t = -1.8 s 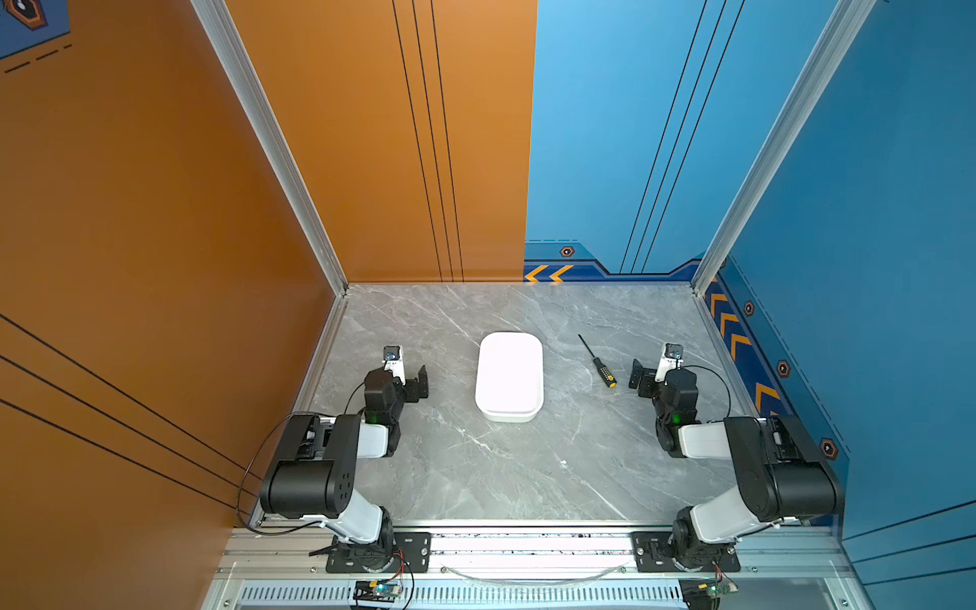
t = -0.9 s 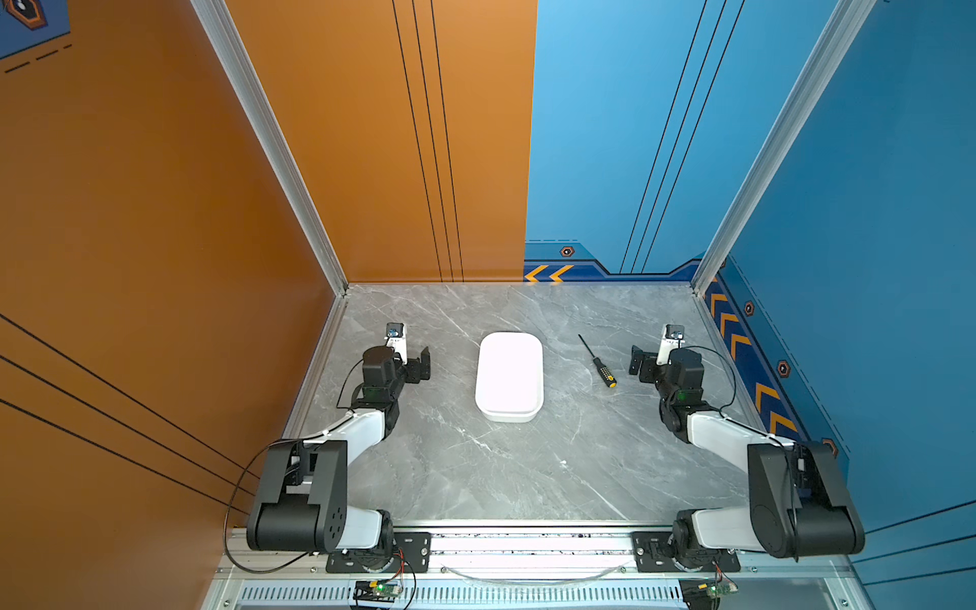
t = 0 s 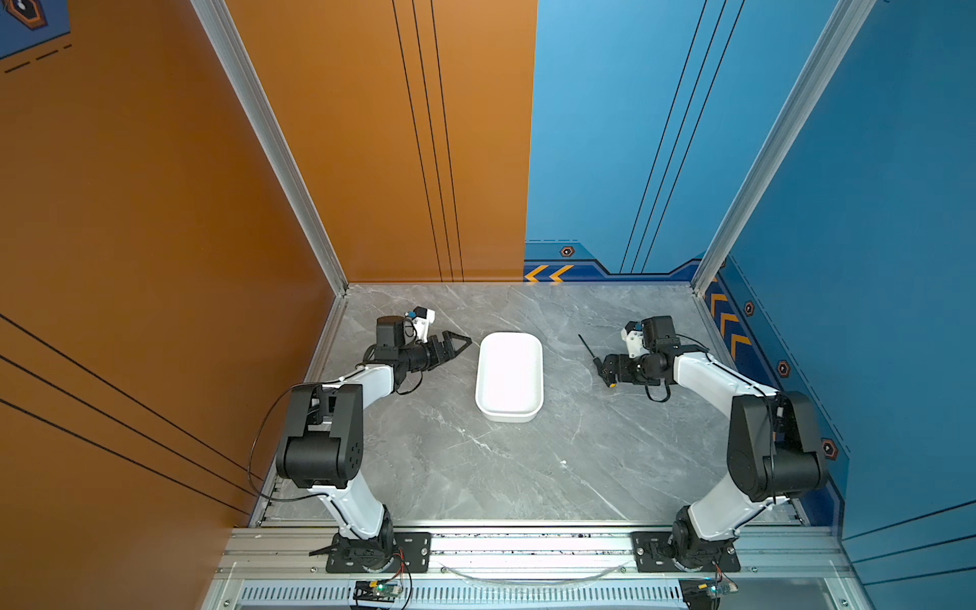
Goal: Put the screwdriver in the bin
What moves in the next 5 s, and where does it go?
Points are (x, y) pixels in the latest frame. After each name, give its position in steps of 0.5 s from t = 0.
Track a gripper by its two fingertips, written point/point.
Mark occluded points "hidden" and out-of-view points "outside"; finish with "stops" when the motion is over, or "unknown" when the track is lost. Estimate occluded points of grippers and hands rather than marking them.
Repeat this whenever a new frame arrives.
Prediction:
black and yellow screwdriver: (598, 361) (598, 361) (598, 361) (599, 361) (599, 359) (565, 338) (530, 340) (516, 359) (508, 370) (509, 374) (509, 379)
left gripper: (471, 340)/(458, 354) (473, 343)/(459, 359) (482, 351)/(466, 368) (486, 355)/(471, 372) (486, 355)/(471, 372) (482, 357)/(468, 375) stops
right gripper: (598, 363)/(602, 375) (596, 368)/(608, 374) (596, 371)/(610, 372) (598, 372)/(609, 371) (597, 371)/(607, 370) (560, 353)/(571, 353) (523, 359)/(534, 359) (509, 377)/(519, 377) (502, 388)/(511, 388) stops

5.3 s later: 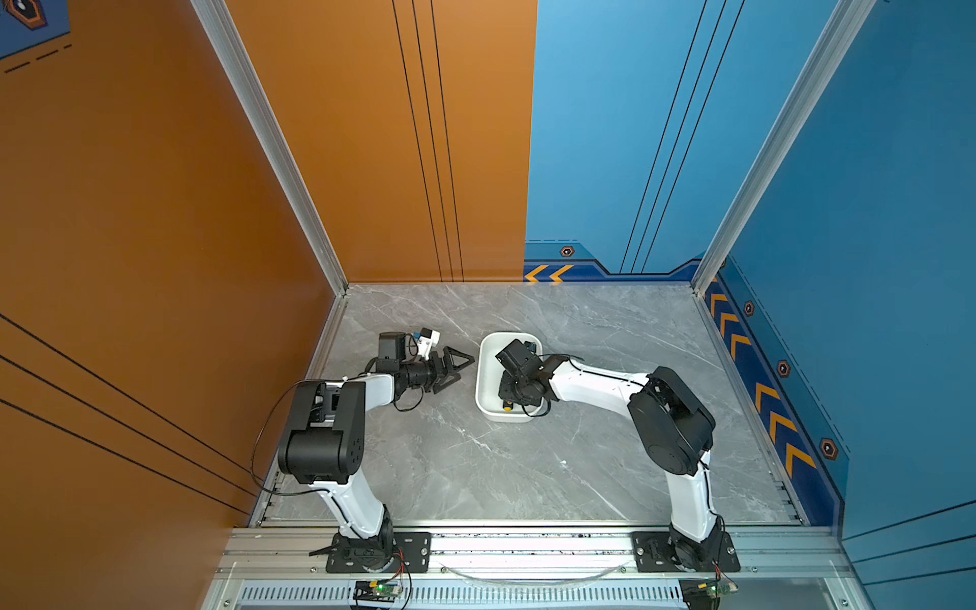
left gripper: (474, 358)/(461, 377) (474, 358)/(461, 377) (474, 358)/(461, 377) (474, 358)/(461, 377) (474, 358)/(461, 377) (474, 358)/(461, 377) (473, 358)/(459, 376) (463, 353)/(451, 370) (440, 343)/(434, 353) (424, 350)/(424, 360) (422, 353)/(423, 363)
right gripper: (503, 396)/(512, 396) (503, 398)/(512, 398) (502, 398)/(514, 398) (501, 395)/(515, 395) (501, 389)/(516, 389) (515, 373)/(527, 376) (559, 353)/(565, 363) (600, 355)/(603, 368) (632, 350)/(631, 363) stops

